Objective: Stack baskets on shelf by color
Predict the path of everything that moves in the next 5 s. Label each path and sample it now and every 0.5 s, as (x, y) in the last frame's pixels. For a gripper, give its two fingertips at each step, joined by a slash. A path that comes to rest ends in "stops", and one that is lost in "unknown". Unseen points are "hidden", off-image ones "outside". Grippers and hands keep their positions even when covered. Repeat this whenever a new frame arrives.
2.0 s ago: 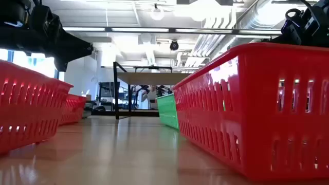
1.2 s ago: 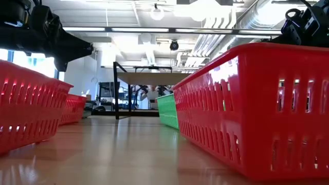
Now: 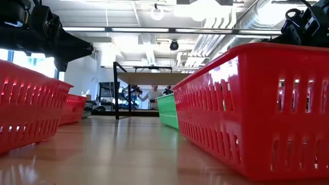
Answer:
robot's right gripper: (257, 50)/(253, 58) (257, 50)/(253, 58) (257, 50)/(253, 58) (257, 50)/(253, 58) (257, 49)/(254, 59) (250, 48)/(251, 58) (252, 32)/(251, 43) (260, 24)/(262, 32) (270, 45)/(274, 50) (270, 70)/(276, 71) (272, 88)/(276, 85)

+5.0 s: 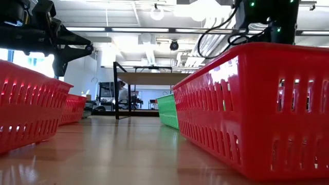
green plastic basket: hidden hidden hidden hidden hidden hidden hidden hidden (265, 55) (247, 47) (229, 39)
robot's right gripper: (272, 88)/(276, 85) (277, 100)/(280, 94) (280, 107)/(281, 99) (283, 109)/(284, 103) (285, 108)/(285, 107) (291, 106)/(291, 105) (291, 94)/(291, 94) (286, 75)/(286, 75) (265, 45)/(265, 45) (249, 27)/(249, 27) (226, 25)/(226, 25)

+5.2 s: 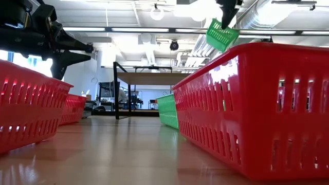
green plastic basket: (222, 35) (217, 47) (211, 57) (212, 62) (209, 65) stops
robot's left gripper: (92, 58)/(91, 50) (92, 58)/(91, 51) (91, 58)/(91, 51) (91, 58)/(91, 50) (91, 58)/(91, 50) (91, 57)/(91, 49) (91, 37)/(88, 24) (86, 11)/outside (68, 34)/(61, 19) (47, 62)/(38, 49) (30, 92)/(18, 84)
robot's right gripper: (223, 30)/(223, 30) (217, 45)/(217, 45) (214, 53)/(214, 53) (217, 57)/(217, 57) (217, 57)/(217, 56) (212, 50)/(213, 50) (200, 27)/(202, 28) (196, 14)/(199, 16) stops

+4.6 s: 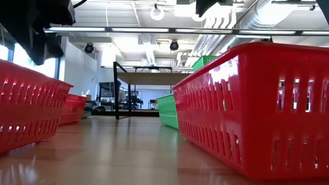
red plastic basket: (51, 108) (51, 108) (51, 108) (62, 69) (79, 39) (101, 22) (118, 5) (129, 10) (133, 29) (135, 44) (137, 56)
robot's left gripper: (44, 68)/(34, 56) (28, 96)/(15, 90) (18, 111)/(11, 109) (26, 71)/(26, 71) (65, 20)/(64, 20) (86, 11)/(86, 11) outside (121, 6)/(121, 6) (123, 29)/(123, 29) (124, 38)/(124, 38) (130, 55)/(130, 55)
robot's right gripper: (196, 14)/(199, 16) (197, 14)/(199, 16) (197, 14)/(199, 16) (197, 14)/(199, 16) (197, 14)/(199, 16) (196, 14)/(199, 16) (195, 12)/(199, 14) (194, 8)/(198, 10) (194, 5)/(198, 7) (191, 9)/(196, 11) (190, 10)/(194, 12)

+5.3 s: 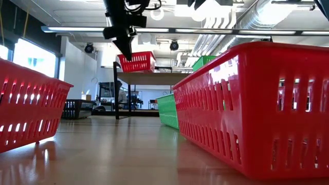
robot's left gripper: (129, 60)/(129, 60) (130, 60)/(129, 60) (131, 56)/(130, 58) (132, 36)/(132, 36) (126, 26)/(126, 25) (122, 19)/(123, 17) (121, 17)/(121, 14) (117, 18)/(118, 15) (117, 18)/(118, 15) (118, 18)/(118, 15) (116, 18)/(114, 17)
robot's right gripper: (190, 7)/(194, 10) (190, 7)/(194, 9) outside/(194, 0) outside (243, 13)/(242, 17) (296, 31)/(289, 36) (316, 80)/(307, 81) (318, 102)/(310, 102) (322, 114)/(317, 113) (322, 99)/(321, 99) (259, 41)/(259, 41)

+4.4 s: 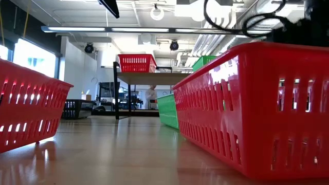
black plastic basket: hidden hidden (203, 28) (188, 10) (182, 8) (179, 19) (177, 38) (176, 55) (176, 60) (176, 63) (176, 64)
robot's left gripper: (118, 18)/(118, 15) (117, 18)/(115, 16) (113, 19)/(111, 18) (114, 19)/(112, 18) (112, 21)/(112, 19) stops
robot's right gripper: outside/(328, 109) (276, 52)/(276, 52) (211, 10)/(211, 10) outside (183, 0)/(183, 0) (179, 14)/(179, 14) (179, 31)/(179, 31) (178, 51)/(178, 51) (180, 59)/(180, 59) (178, 58)/(178, 59) (176, 53)/(177, 53)

